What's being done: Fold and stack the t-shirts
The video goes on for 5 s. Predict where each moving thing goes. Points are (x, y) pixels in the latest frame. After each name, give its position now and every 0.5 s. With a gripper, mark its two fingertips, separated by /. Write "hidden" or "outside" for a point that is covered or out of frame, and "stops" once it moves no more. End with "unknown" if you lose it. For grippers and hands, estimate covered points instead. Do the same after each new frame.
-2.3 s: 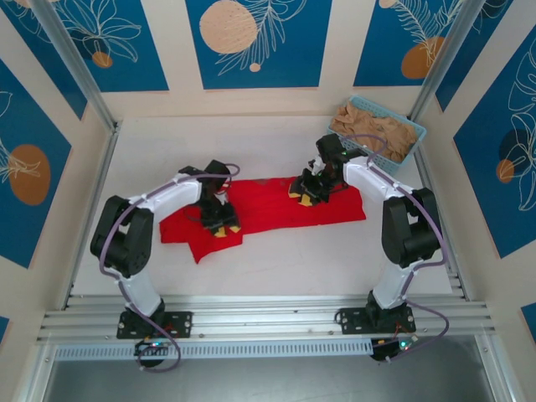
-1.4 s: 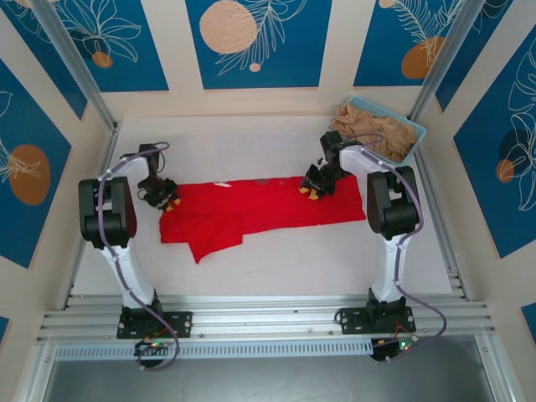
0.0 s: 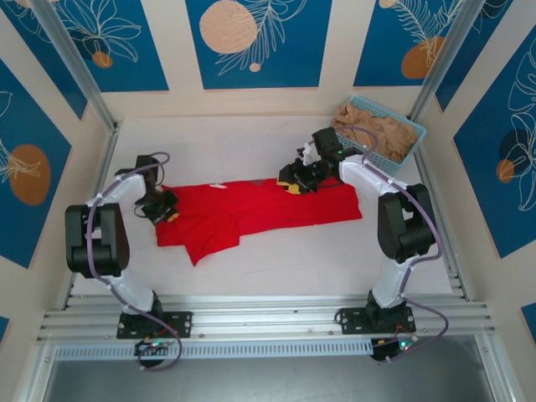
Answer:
red t-shirt: (253, 211) (254, 210) (254, 209) (255, 208) (255, 208) (255, 208) (256, 203) (260, 196) (261, 197) (265, 196) (269, 195)
robot's left gripper: (175, 218)/(175, 218) (175, 202)/(175, 202) (176, 187)/(176, 187) (176, 184)/(176, 184) (179, 192)/(179, 191) (184, 196)/(192, 191) (202, 195)/(206, 192) (217, 151)/(224, 145) (214, 179)/(218, 175) (235, 168)/(238, 164) (259, 148)/(264, 140)
robot's right gripper: (278, 183)/(284, 188) (281, 183)/(287, 188) (283, 182)/(289, 187) (284, 185)/(290, 190) (285, 189)/(291, 193) (316, 188)/(321, 192) (327, 202)/(332, 205) (300, 216)/(308, 221) (280, 192)/(286, 195) (292, 209)/(296, 212) (286, 207)/(290, 213)

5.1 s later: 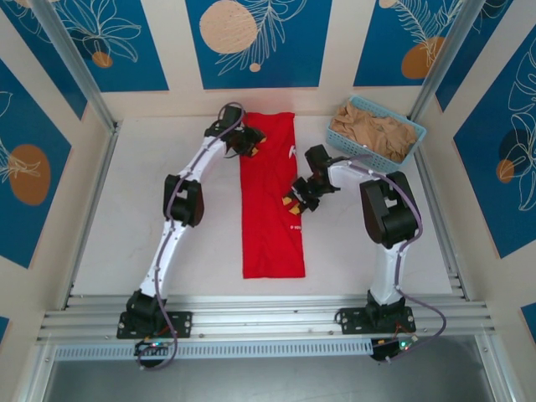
red t-shirt: (270, 195) (270, 195) (270, 196) (270, 198) (270, 198) (270, 198) (269, 199) (268, 201) (268, 197) (267, 185) (266, 173)
robot's left gripper: (258, 149)/(264, 140) (236, 219)/(247, 211) (241, 268)/(253, 261) (246, 276)/(254, 272) (247, 274)/(248, 273) (236, 283)/(247, 278) (248, 280)/(256, 277) (250, 276)/(250, 276) (248, 274)/(248, 274) (245, 226)/(245, 226) (246, 180)/(246, 180)
robot's right gripper: (286, 204)/(290, 210) (301, 221)/(311, 229) (300, 271)/(312, 278) (296, 266)/(306, 272) (300, 272)/(306, 275) (301, 276)/(309, 279) (305, 278)/(306, 279) (304, 275)/(305, 275) (302, 276)/(302, 277) (296, 216)/(296, 216) (289, 173)/(289, 173)

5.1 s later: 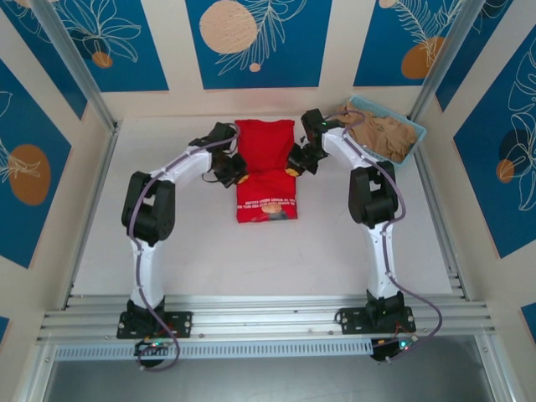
red t-shirt: (265, 171) (266, 171) (266, 171) (266, 171) (266, 181) (266, 208) (268, 225) (267, 217) (266, 209) (264, 202) (264, 201)
robot's left gripper: (245, 179)/(245, 178) (226, 195)/(238, 184) (232, 227)/(241, 215) (244, 218)/(247, 214) (244, 217)/(244, 217) (241, 258)/(241, 258) (238, 247)/(238, 247) (239, 211)/(239, 211) (245, 185)/(245, 185) (230, 182)/(241, 171) (252, 192)/(259, 186)
robot's right gripper: (288, 172)/(289, 172) (294, 176)/(303, 181) (288, 213)/(300, 220) (293, 218)/(295, 219) (293, 218)/(293, 218) (299, 260)/(299, 260) (301, 253)/(301, 253) (298, 208)/(298, 208) (294, 185)/(294, 186) (293, 171)/(300, 178) (286, 198)/(288, 199)

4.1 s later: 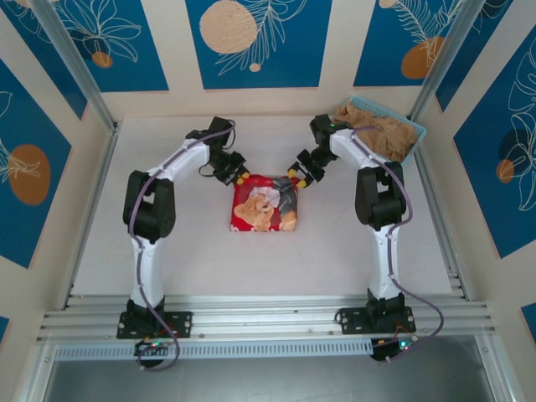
red t-shirt: (265, 203) (264, 202) (262, 201) (256, 201) (252, 200) (207, 179) (162, 144) stops
robot's left gripper: (244, 181)/(246, 178) (235, 181)/(243, 173) (250, 195)/(256, 190) (238, 189)/(248, 179) (266, 207)/(274, 197) (213, 190)/(218, 179) (169, 152)/(175, 142) (176, 145)/(184, 134) (185, 159)/(193, 149) (169, 149)/(188, 129) (137, 201)/(162, 178)
robot's right gripper: (291, 178)/(297, 184) (291, 179)/(295, 183) (285, 199)/(286, 201) (282, 187)/(287, 191) (297, 190)/(302, 196) (308, 189)/(312, 195) (309, 193)/(314, 199) (305, 188)/(310, 194) (306, 192)/(310, 197) (307, 180)/(318, 195) (330, 150)/(349, 169)

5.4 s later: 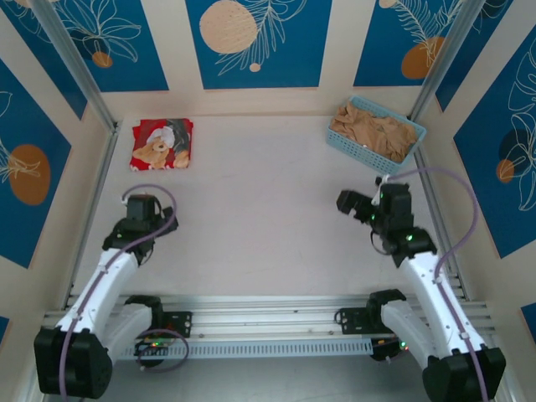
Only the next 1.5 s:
robot's left gripper: (136, 227)/(166, 216) (150, 203)/(179, 200) (154, 196)/(182, 195) (155, 194)/(184, 194)
robot's right gripper: (344, 195)/(372, 205) (347, 203)/(375, 208) (342, 189)/(369, 191) (340, 187)/(366, 187)

